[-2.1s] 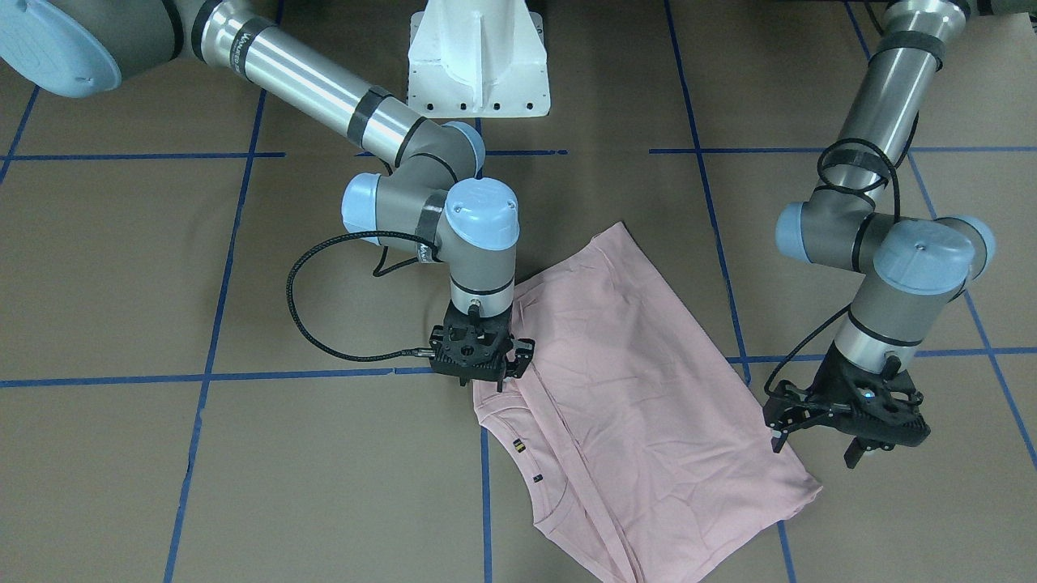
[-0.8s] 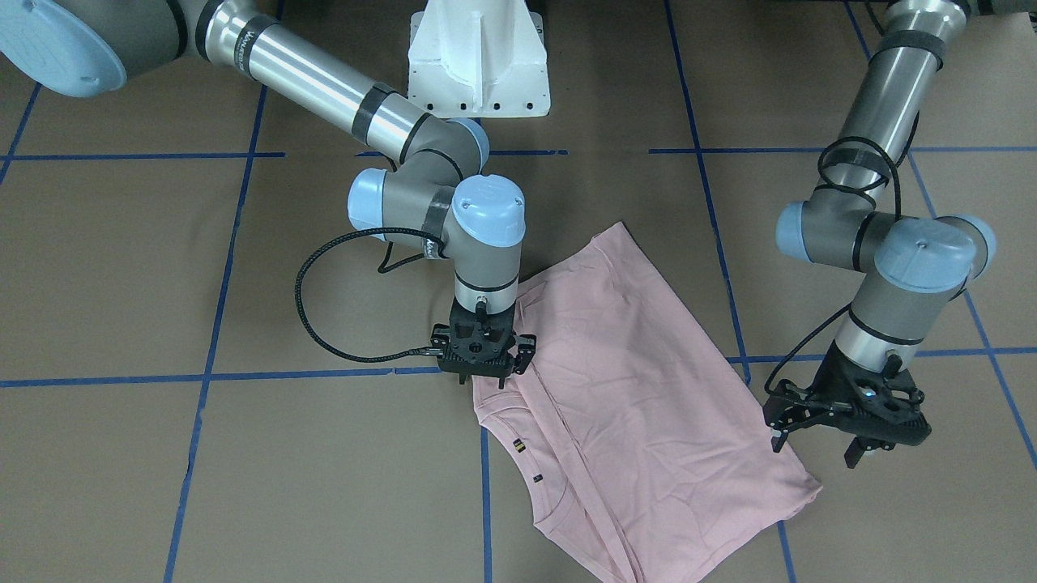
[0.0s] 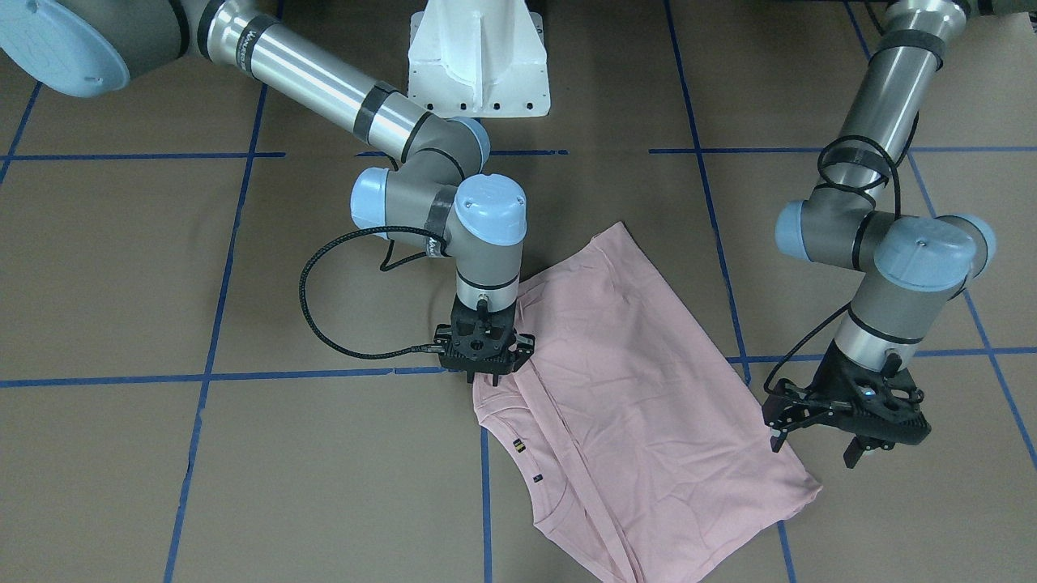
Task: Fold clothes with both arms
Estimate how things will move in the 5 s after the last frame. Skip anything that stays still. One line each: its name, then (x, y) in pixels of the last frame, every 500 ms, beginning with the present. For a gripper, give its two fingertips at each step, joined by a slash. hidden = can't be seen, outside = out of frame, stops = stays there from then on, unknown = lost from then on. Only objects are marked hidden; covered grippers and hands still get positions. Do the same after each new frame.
pink shirt: (637, 416) (635, 416) (616, 407) (569, 381) (522, 356) (504, 347) stops
robot's right gripper: (498, 386)/(471, 383) (485, 387)/(484, 387) (464, 369)/(463, 369) (418, 292)/(417, 292) (402, 252)/(401, 252) (421, 239)/(391, 238) (460, 221)/(404, 220) (465, 216)/(414, 215) (453, 217)/(411, 216) (444, 220)/(407, 219) (434, 221)/(402, 222)

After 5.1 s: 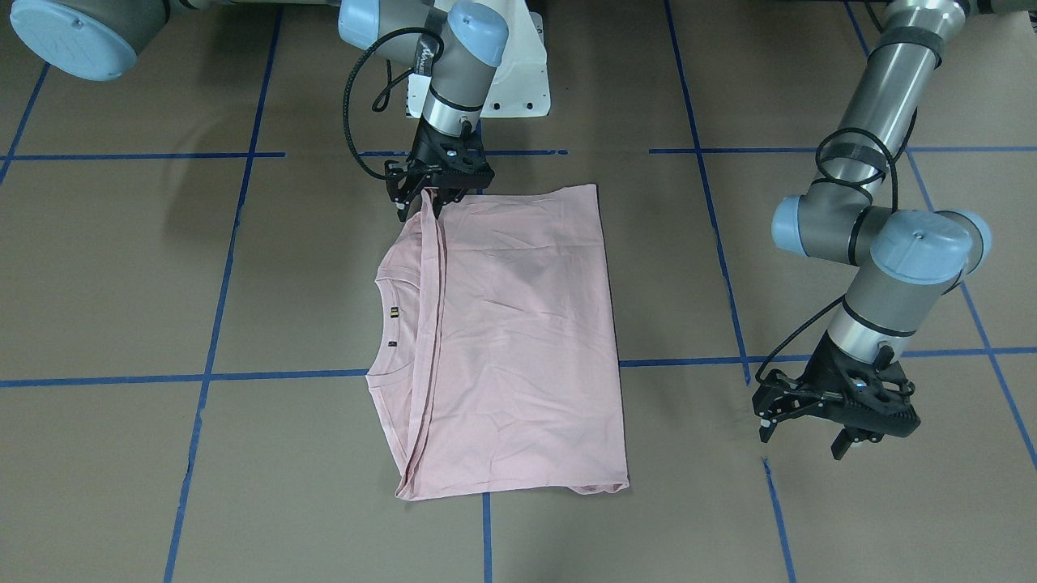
robot's left gripper: (833, 454)/(766, 438) (833, 454)/(766, 438) (833, 454)/(766, 438) (833, 454)/(766, 438) (829, 453)/(763, 436) (827, 451)/(761, 434) (827, 451)/(760, 434) (826, 451)/(760, 434) (806, 440)/(741, 421) (723, 340)/(666, 322) (634, 215)/(588, 206)
robot's right gripper: (432, 221)/(402, 222) (418, 223)/(417, 223) (396, 225)/(396, 225) (399, 222)/(369, 222) (415, 241)/(356, 243) (436, 293)/(378, 296) (427, 301)/(370, 305) (371, 326)/(312, 333) (343, 327)/(278, 333) (372, 282)/(311, 286) (383, 253)/(330, 252)

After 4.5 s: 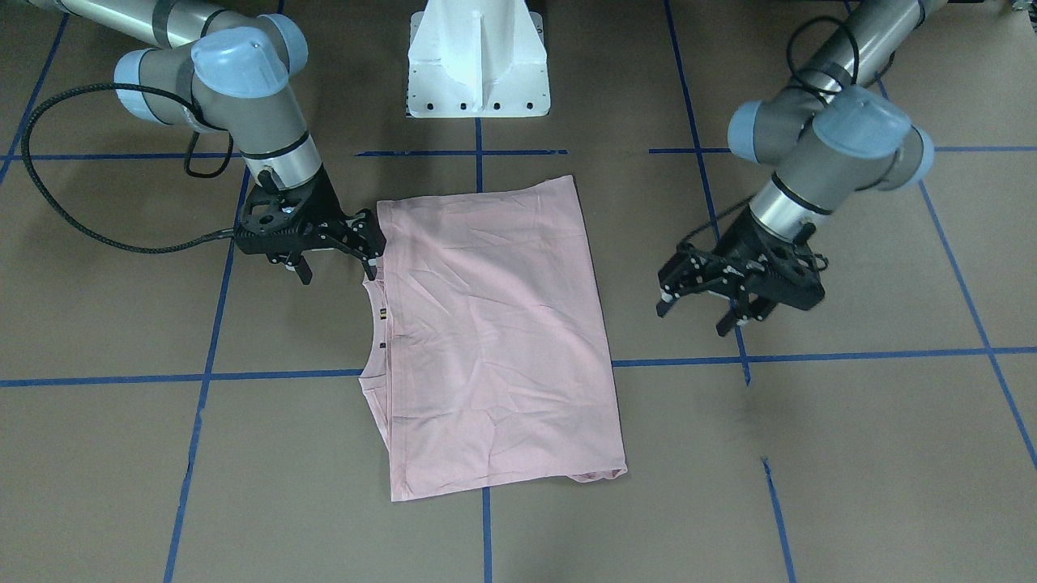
robot's left gripper: (721, 338)/(665, 319) (633, 214)/(587, 205) (583, 187)/(563, 189) (582, 187)/(561, 190) (577, 183)/(557, 186) (570, 181)/(555, 183) (558, 180)/(558, 180) (564, 180)/(553, 181) (575, 180)/(551, 183) (573, 186)/(555, 189) (571, 188)/(557, 191)
robot's right gripper: (372, 281)/(312, 285) (383, 253)/(331, 252) (384, 251)/(332, 249) (383, 251)/(331, 250) (383, 251)/(332, 250) (383, 251)/(332, 250) (386, 250)/(334, 248) stops

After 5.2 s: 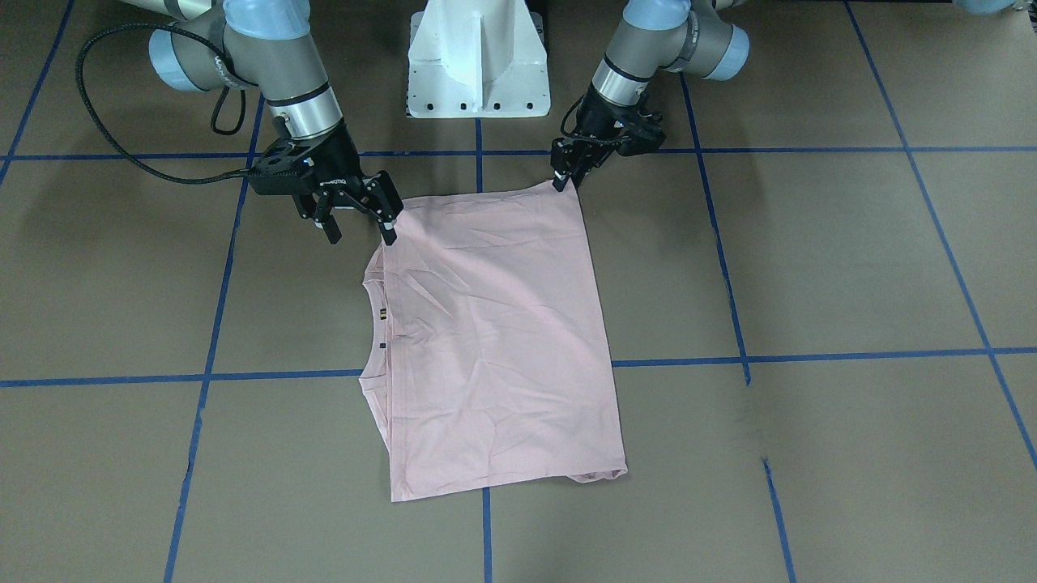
pink shirt: (496, 342) (496, 342) (496, 342) (496, 342) (496, 342) (496, 342) (495, 341) (495, 340) (485, 311) (465, 250) (464, 254)
robot's left gripper: (570, 189)/(558, 191) (564, 190)/(563, 190) (562, 189)/(562, 189) (562, 188)/(561, 188) (561, 187)/(560, 187) (560, 187)/(560, 187) (560, 187)/(559, 187) (560, 187)/(559, 187) (552, 164)/(552, 164) (557, 75)/(556, 75) (552, 99)/(551, 99)
robot's right gripper: (390, 246)/(339, 245) (401, 239)/(354, 234) (419, 222)/(382, 209) (423, 218)/(390, 202) (427, 221)/(397, 205) (428, 228)/(399, 212) (426, 229)/(401, 215) (414, 226)/(412, 225) (409, 206)/(407, 205) (376, 112)/(374, 111) (388, 137)/(386, 136)

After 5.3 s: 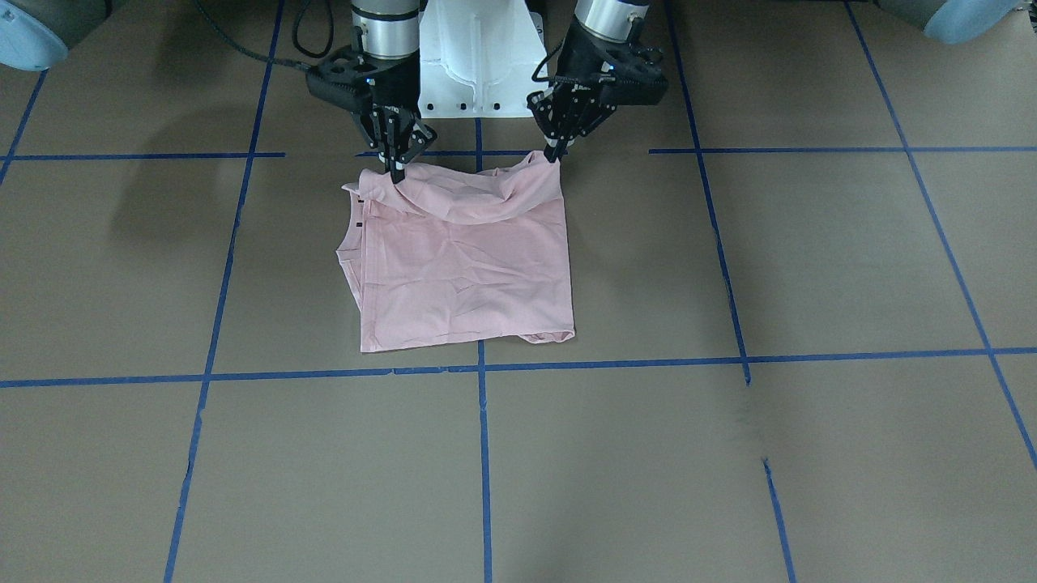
robot's left gripper: (552, 162)/(551, 162) (563, 231)/(562, 232) (566, 264)/(565, 264) (568, 272)/(567, 272) (569, 273)/(568, 273) (571, 272)/(569, 272) (618, 250)/(568, 246) (629, 246)/(571, 240) stops
robot's right gripper: (397, 185)/(395, 184) (408, 252)/(405, 251) (407, 290)/(405, 289) (405, 295)/(402, 294) (402, 296)/(400, 295) (406, 298)/(394, 292) (441, 283)/(388, 270) (468, 255)/(411, 253) (465, 263)/(410, 262) (446, 310)/(389, 307) (391, 392)/(328, 389)

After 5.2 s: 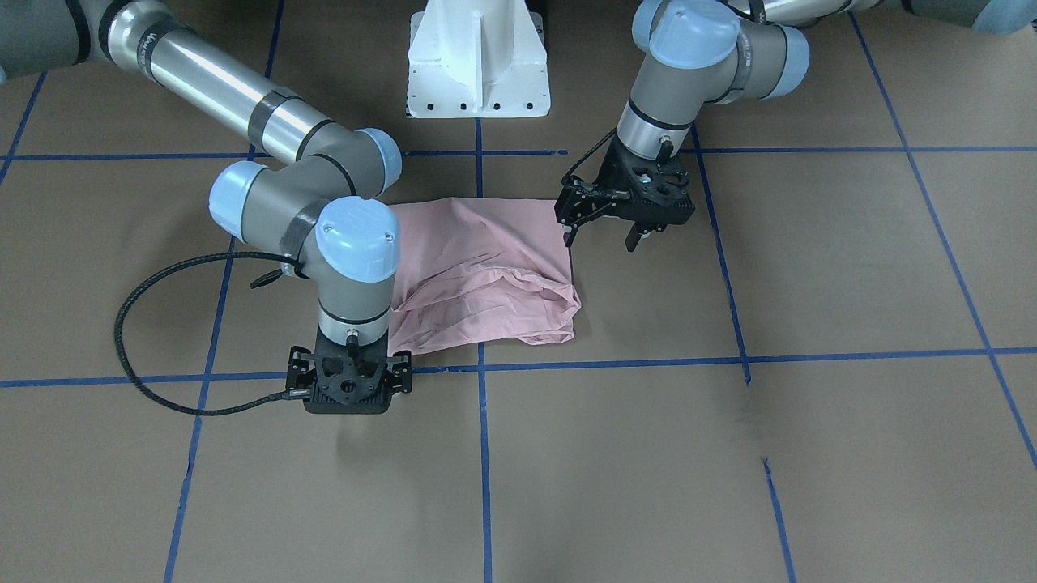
robot's left gripper: (626, 248)/(569, 243) (597, 260)/(542, 259) (576, 258)/(524, 258) (593, 300)/(539, 305) (650, 370)/(590, 373) (715, 383)/(653, 374) stops
robot's right gripper: (383, 406)/(316, 405) (394, 405)/(325, 409) (395, 398)/(325, 403) (397, 396)/(327, 401) (424, 369)/(356, 374) (451, 321)/(404, 319) (423, 306)/(397, 301) (422, 299)/(402, 295) (418, 307)/(403, 304) (408, 317)/(394, 314) (401, 318)/(400, 317)

